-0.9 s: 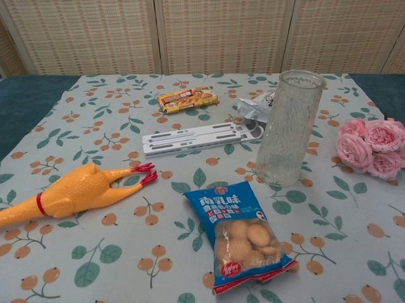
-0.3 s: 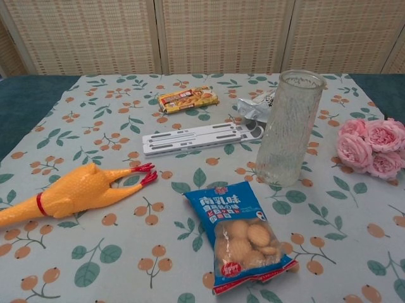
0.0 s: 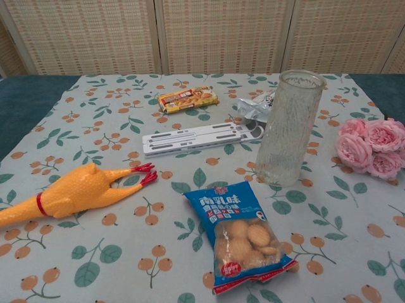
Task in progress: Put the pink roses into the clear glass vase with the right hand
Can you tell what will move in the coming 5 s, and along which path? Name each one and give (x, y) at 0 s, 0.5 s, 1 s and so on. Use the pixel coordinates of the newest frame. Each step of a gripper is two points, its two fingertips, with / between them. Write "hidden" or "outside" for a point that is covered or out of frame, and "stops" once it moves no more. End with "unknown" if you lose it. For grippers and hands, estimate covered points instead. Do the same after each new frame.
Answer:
pink rose bouquet: (373, 146) (373, 146) (373, 146) (375, 149) (380, 152) (390, 122) (397, 76) (382, 24) (358, 24) (368, 29) (368, 43)
clear glass vase: (289, 129) (289, 129) (289, 129) (289, 129) (289, 129) (289, 129) (289, 129) (289, 129) (289, 129) (292, 129) (298, 129)
black robot gripper: outside (363, 95)/(397, 124) (364, 107)/(401, 131) (366, 120)/(386, 133) (377, 128)/(385, 135) outside outside outside outside (380, 25)/(386, 35) (371, 48)/(380, 69)

